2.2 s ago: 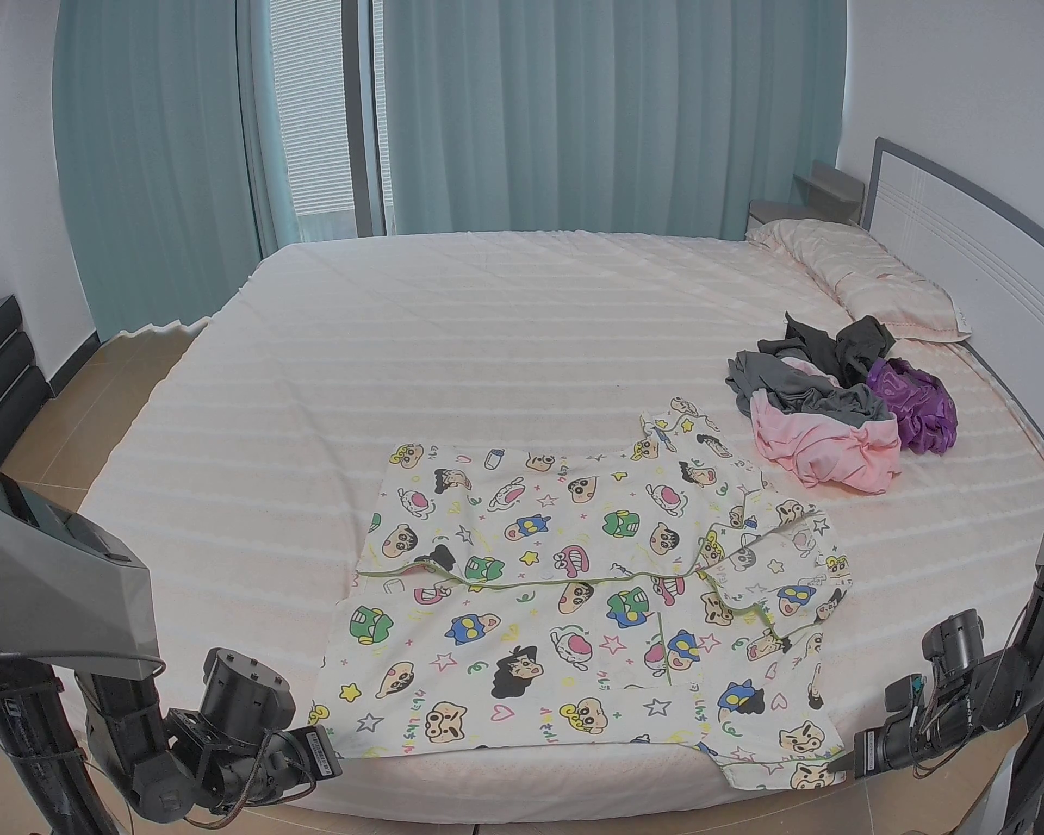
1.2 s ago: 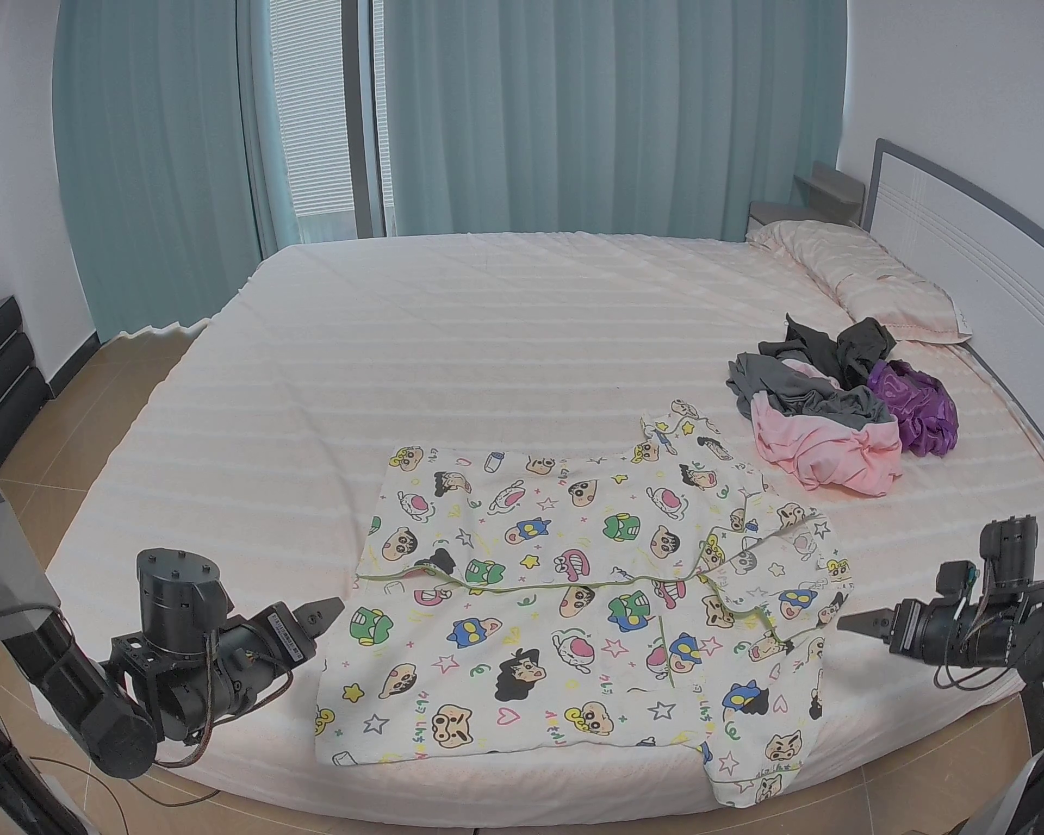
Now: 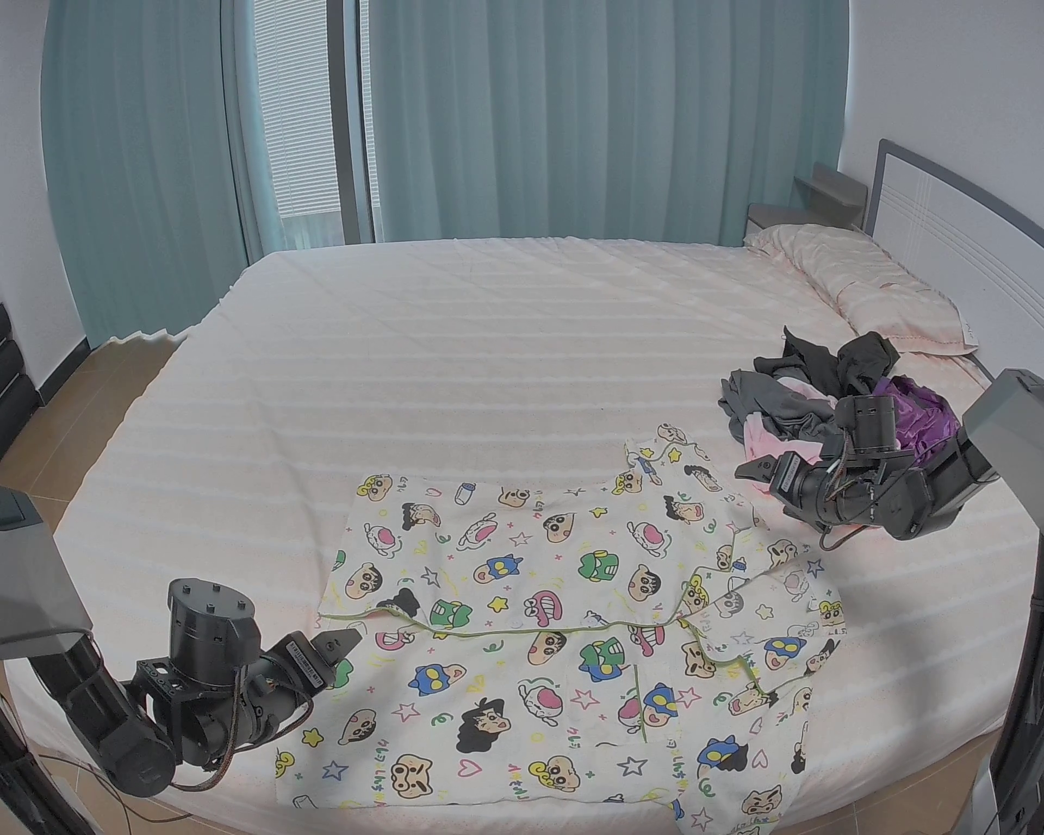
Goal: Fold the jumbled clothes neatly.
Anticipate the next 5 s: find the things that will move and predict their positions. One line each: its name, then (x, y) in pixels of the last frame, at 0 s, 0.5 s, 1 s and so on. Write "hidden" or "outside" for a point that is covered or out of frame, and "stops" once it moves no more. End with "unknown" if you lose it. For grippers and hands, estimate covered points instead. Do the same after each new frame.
robot's left gripper: (313, 666) (310, 660) (311, 661) (311, 660) (305, 649) (298, 578) (305, 544) (338, 477) (356, 469) (366, 486) (363, 489)
robot's right gripper: (773, 493) (748, 473) (735, 484) (756, 475) (767, 471) (775, 474) (786, 479) (790, 490) (789, 505) stops

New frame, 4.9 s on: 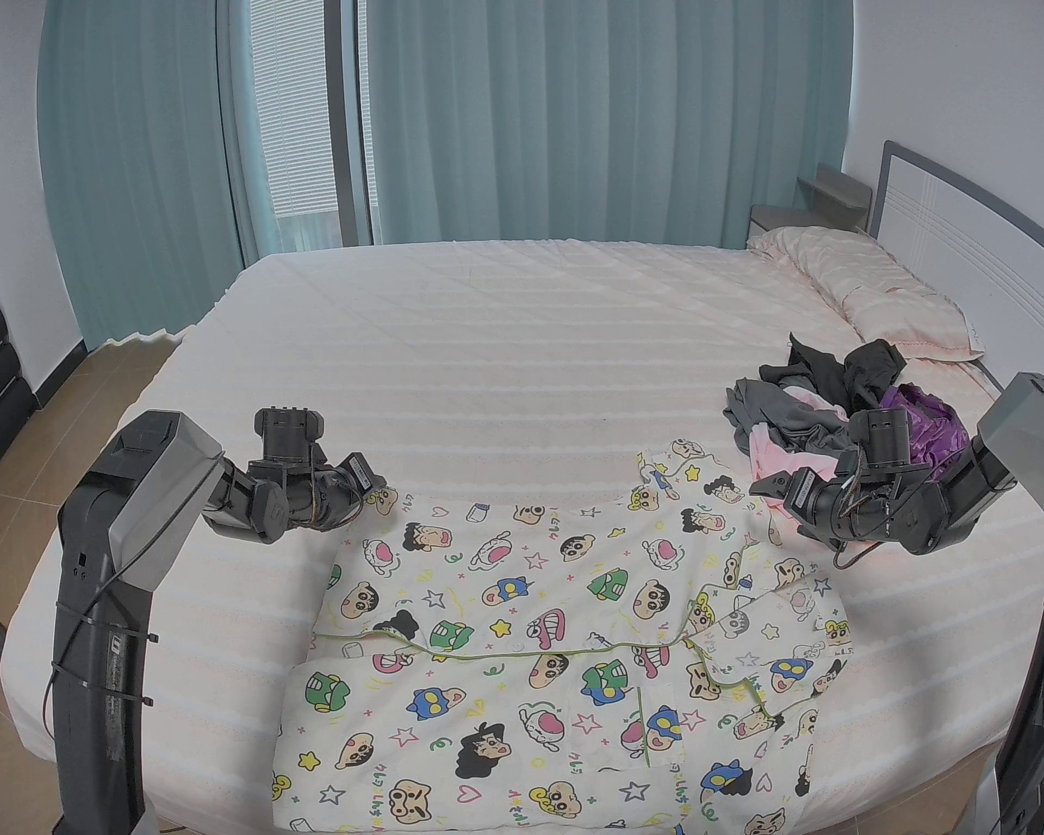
robot's left gripper: (368, 489) (339, 477) (337, 477) (318, 498) (313, 570) (323, 573) (327, 587) (320, 603) (302, 604) (296, 603) (268, 619)
robot's right gripper: (788, 510) (791, 510) (791, 512) (794, 516) (798, 518) (796, 518) (796, 518) (798, 517) (798, 520) (801, 521) (826, 552)

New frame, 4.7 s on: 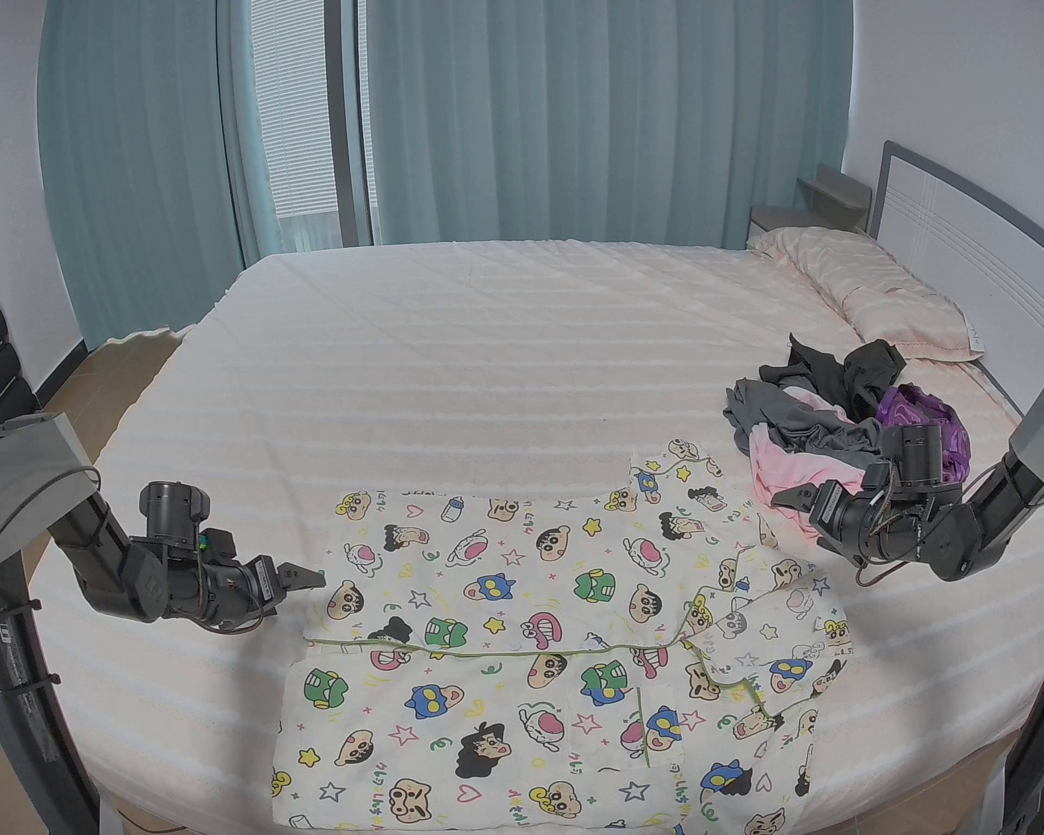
white cartoon-print pajama shirt: (561, 660) (564, 640) (566, 599) (566, 586) (567, 583) (568, 579) (569, 576) (568, 568) stops
robot's left gripper: (285, 596) (260, 651) (256, 732) (285, 715) (303, 723) (297, 708) (283, 665) (275, 648) (278, 635) (286, 643) (284, 649)
robot's right gripper: (810, 523) (835, 573) (838, 619) (831, 624) (829, 625) (828, 630) (800, 652) (770, 628) (767, 578) (785, 576) (821, 627)

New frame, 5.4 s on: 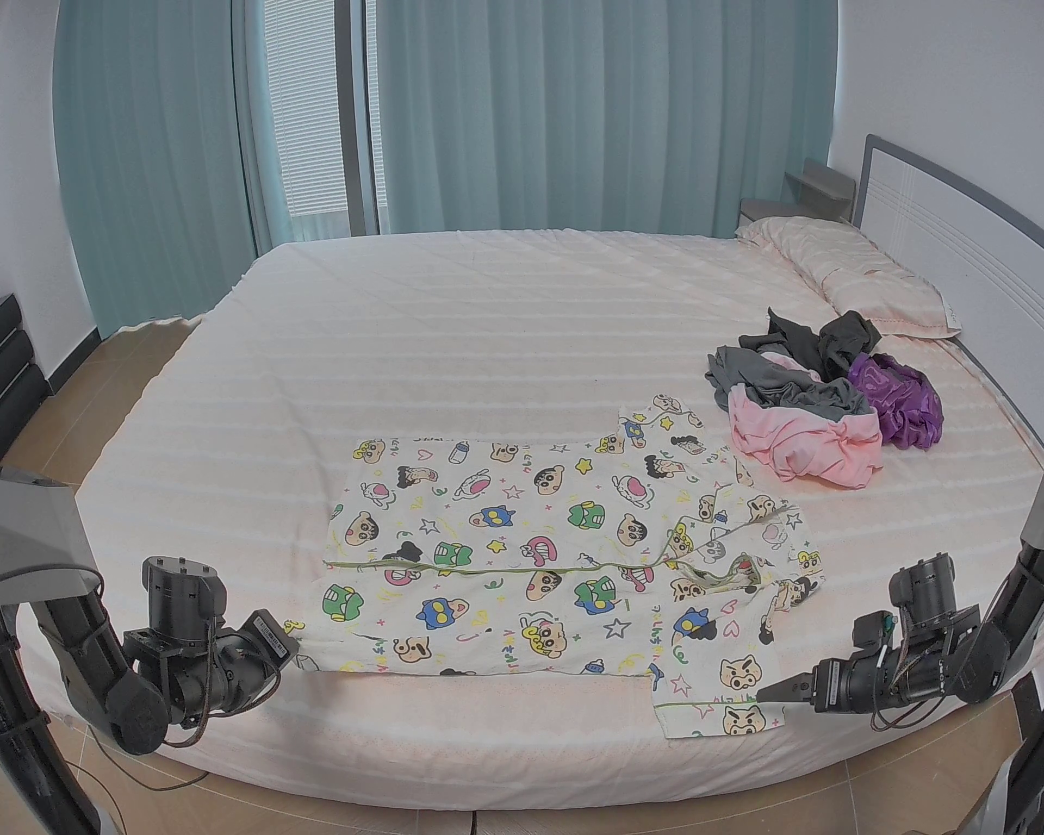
white cartoon-print pajama shirt: (568, 559) (568, 562) (569, 565) (569, 572) (569, 595) (568, 618) (568, 629) (568, 619) (569, 606) (568, 592) (568, 577)
robot's left gripper: (284, 649) (285, 650) (285, 649) (284, 676) (280, 735) (279, 768) (282, 782) (284, 727) (287, 712) (292, 655) (306, 602)
robot's right gripper: (803, 694) (782, 704) (778, 707) (798, 721) (828, 753) (844, 774) (854, 783) (860, 755) (863, 708) (855, 647) (836, 579)

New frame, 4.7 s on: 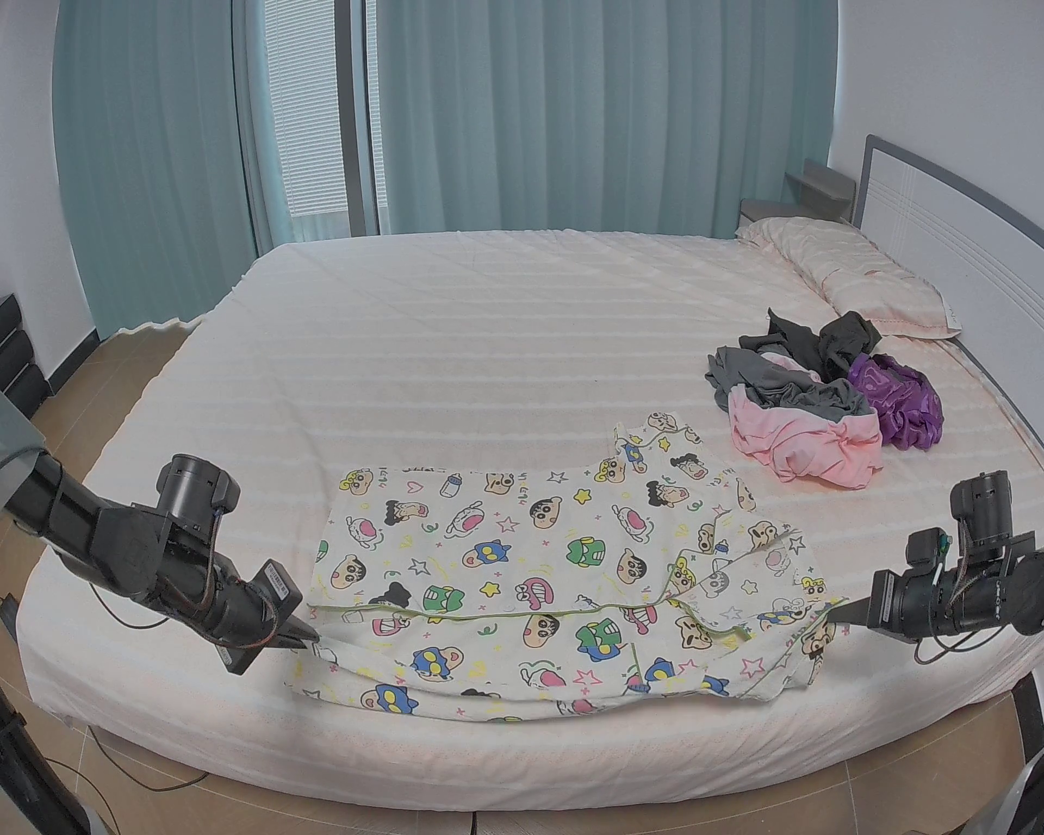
robot's left gripper: (300, 635) (310, 575) (318, 567) (320, 567) (298, 585) (290, 588) (289, 588) (290, 594) (294, 603) stops
robot's right gripper: (848, 615) (825, 565) (805, 547) (794, 548) (806, 559) (781, 563) (778, 568) (788, 547) (802, 581) (802, 623) (794, 623)

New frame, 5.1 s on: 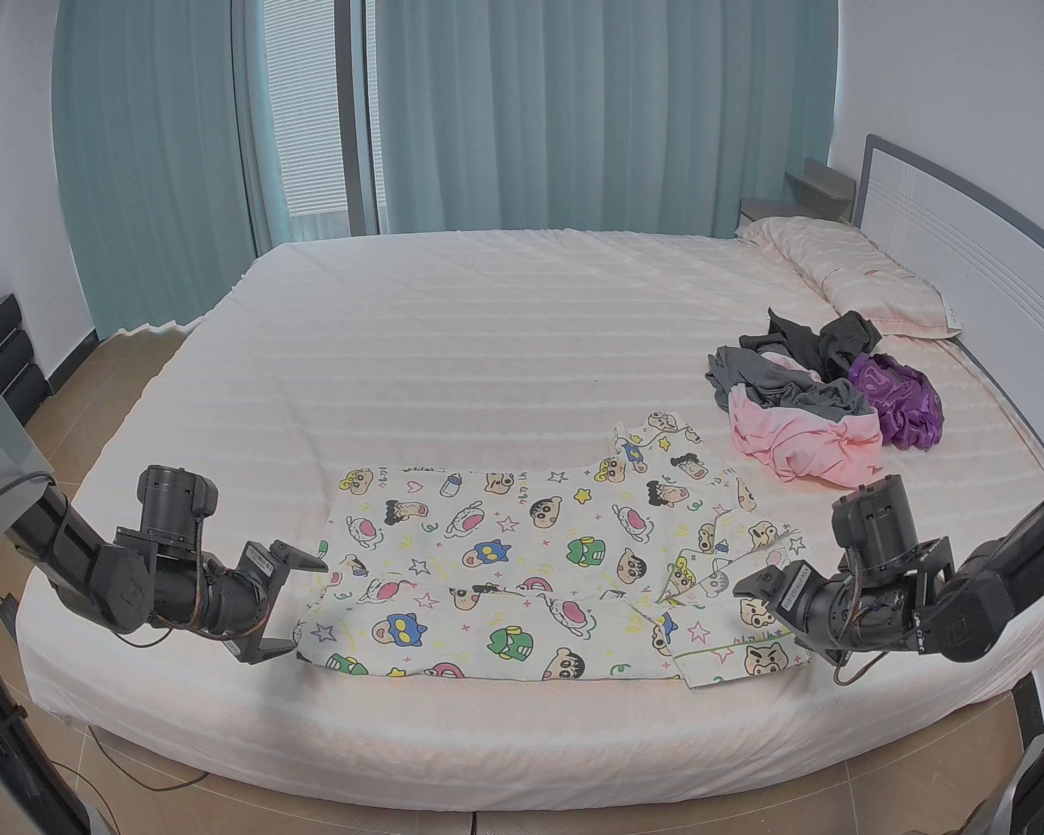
white cartoon-print pajama shirt: (569, 571) (569, 571) (569, 571) (568, 571) (566, 572) (566, 572) (566, 572) (567, 596) (569, 635) (573, 662) (573, 662)
robot's left gripper: (295, 607) (293, 608) (295, 625) (302, 621) (287, 651) (284, 654) (282, 603) (277, 581) (276, 579) (283, 569) (320, 518)
robot's right gripper: (783, 615) (755, 610) (761, 602) (762, 604) (761, 604) (767, 598) (791, 596) (794, 592) (793, 600) stops

